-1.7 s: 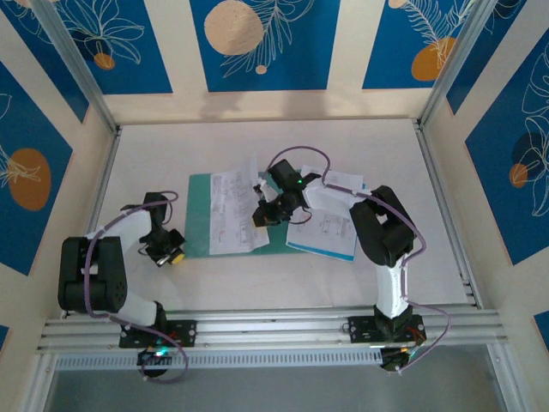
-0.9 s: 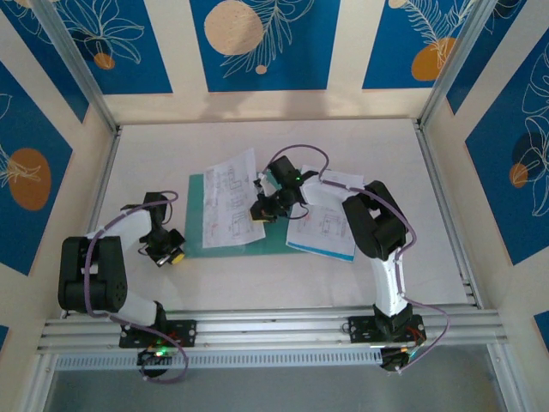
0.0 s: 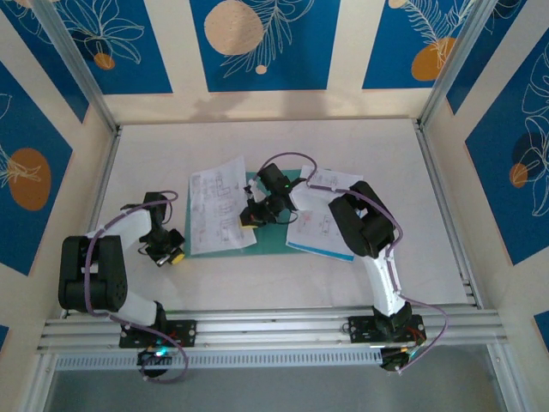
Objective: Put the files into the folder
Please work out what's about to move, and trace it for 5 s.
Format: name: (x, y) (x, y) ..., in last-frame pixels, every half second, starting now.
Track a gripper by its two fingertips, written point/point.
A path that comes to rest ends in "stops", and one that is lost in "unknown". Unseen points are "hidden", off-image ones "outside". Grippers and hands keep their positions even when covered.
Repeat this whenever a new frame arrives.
white printed paper sheet: (220, 209) (218, 208) (214, 210) (216, 213) (217, 216) (218, 217) (219, 217) (220, 218) (222, 219) stops
robot's left gripper: (179, 259)/(179, 259) (179, 259)/(179, 259) (179, 259)/(179, 259) (179, 259)/(179, 259) (179, 259)/(179, 259) (179, 250)/(179, 250) (221, 235)/(221, 235) (238, 251)/(238, 251) stops
robot's right gripper: (241, 225)/(241, 225) (238, 225)/(238, 225) (233, 229)/(234, 229) (237, 234)/(238, 234) (238, 236)/(239, 236) (241, 225)/(255, 228) (275, 217)/(275, 217) (269, 219)/(270, 219) (274, 222)/(275, 222) stops

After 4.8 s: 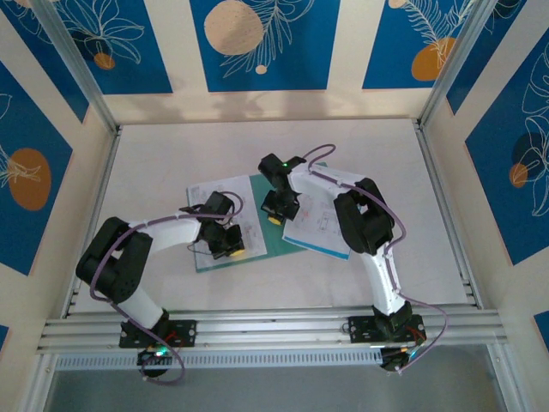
robot's right gripper: (276, 221)/(277, 221) (278, 222)/(279, 222) (279, 221)/(279, 222) (278, 210)/(278, 211) (273, 220)/(274, 220) (276, 223)/(276, 223) (278, 224)/(279, 224) (278, 223)/(279, 223) (273, 210)/(275, 211) (267, 212)/(283, 221) (254, 203)/(267, 215)

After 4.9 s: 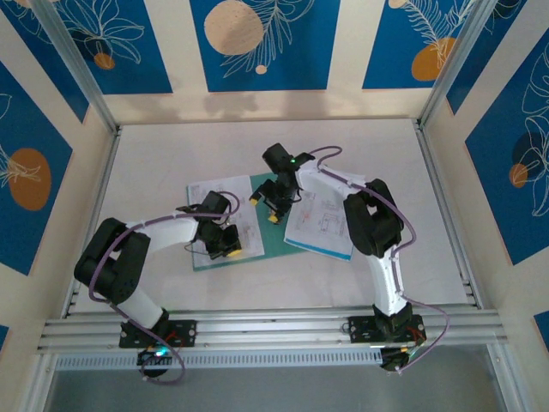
white printed paper sheet: (225, 220) (225, 220) (221, 217) (217, 215) stops
paper stack with blue backing: (326, 211) (326, 211) (325, 213) (325, 216) (324, 218) (325, 219) (325, 218) (325, 218) (325, 217) (323, 216) (309, 214)
robot's left gripper: (237, 251)/(237, 251) (237, 251)/(237, 251) (232, 250)/(232, 250) (219, 245)/(223, 243) (269, 248)/(280, 243) (280, 254)/(290, 250) (285, 249)/(294, 245) (286, 248)/(292, 246) (288, 249)/(288, 249) (286, 247)/(286, 247) (271, 244)/(271, 244)
robot's right gripper: (255, 206)/(269, 217) (249, 182)/(260, 194) (251, 176)/(262, 188) (298, 190)/(308, 200) (312, 228)/(321, 239) (314, 231)/(322, 242) (314, 228)/(322, 240) (313, 227)/(320, 238) (313, 225)/(319, 237) (315, 200)/(325, 216) (317, 198)/(329, 213)

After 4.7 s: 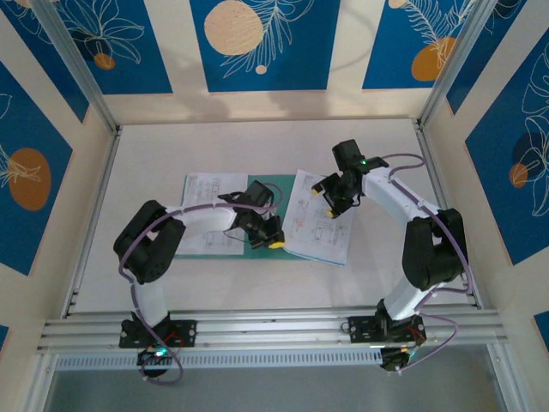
paper stack with blue backing: (322, 215) (301, 213) (297, 213) (296, 211) (296, 211) (296, 212) stops
robot's left gripper: (283, 244)/(283, 244) (266, 245)/(266, 245) (263, 246)/(263, 246) (264, 245)/(264, 245) (266, 250)/(266, 250) (268, 249)/(268, 249) (267, 249)/(267, 249) (266, 252)/(266, 252) (261, 256)/(269, 247) (252, 254)/(262, 244) (238, 239)/(238, 239)
robot's right gripper: (317, 195)/(328, 211) (317, 198)/(328, 213) (317, 200)/(328, 213) (318, 212)/(328, 223) (326, 201)/(335, 214) (327, 199)/(337, 212) (327, 199)/(336, 212) (327, 200)/(336, 212) (325, 200)/(335, 213) (304, 186)/(312, 192) (268, 187)/(268, 187)

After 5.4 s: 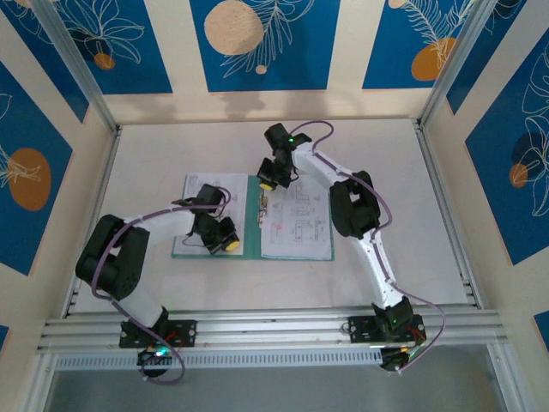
green folder with metal clip: (255, 216) (255, 216) (255, 216) (256, 216) (257, 216) (262, 215) (271, 213) stops
white printed paper sheet: (214, 213) (214, 213) (214, 213) (215, 213) (216, 212) (221, 215) (231, 221) stops
paper stack with blue backing: (296, 216) (296, 216) (296, 217) (296, 217) (297, 218) (303, 212) (312, 202) stops
robot's left gripper: (236, 244)/(236, 244) (236, 247)/(236, 247) (236, 246)/(236, 246) (236, 246)/(236, 246) (236, 246)/(236, 246) (245, 246)/(245, 246) (271, 247)/(271, 247) (269, 244)/(274, 240) (248, 246)/(249, 245) stops
robot's right gripper: (263, 186)/(264, 187) (262, 186)/(263, 186) (261, 189)/(262, 189) (261, 189)/(262, 189) (261, 210)/(262, 210) (286, 193)/(290, 195) (305, 198)/(311, 205) (284, 203)/(292, 213) (278, 204)/(282, 211) stops

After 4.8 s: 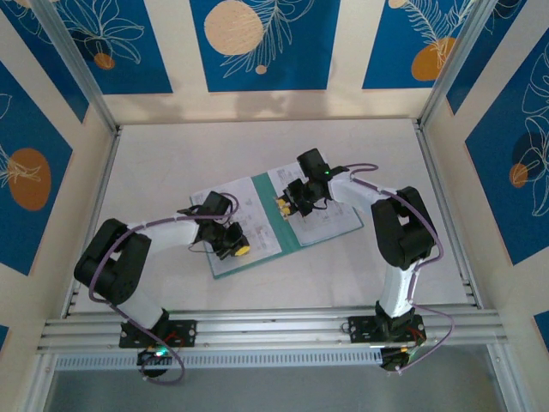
white printed paper sheet: (234, 224) (234, 224) (235, 223) (240, 220) stops
paper stack with blue backing: (313, 199) (313, 199) (314, 198) (317, 193) (317, 190) (317, 188) (317, 187) (316, 187) stops
robot's left gripper: (247, 249)/(247, 248) (247, 249)/(247, 248) (247, 249)/(248, 249) (253, 246)/(253, 245) (259, 243)/(259, 243) stops
robot's right gripper: (281, 205)/(283, 209) (280, 205)/(282, 208) (281, 205)/(282, 205) (289, 201)/(289, 201) (292, 204)/(292, 204) stops

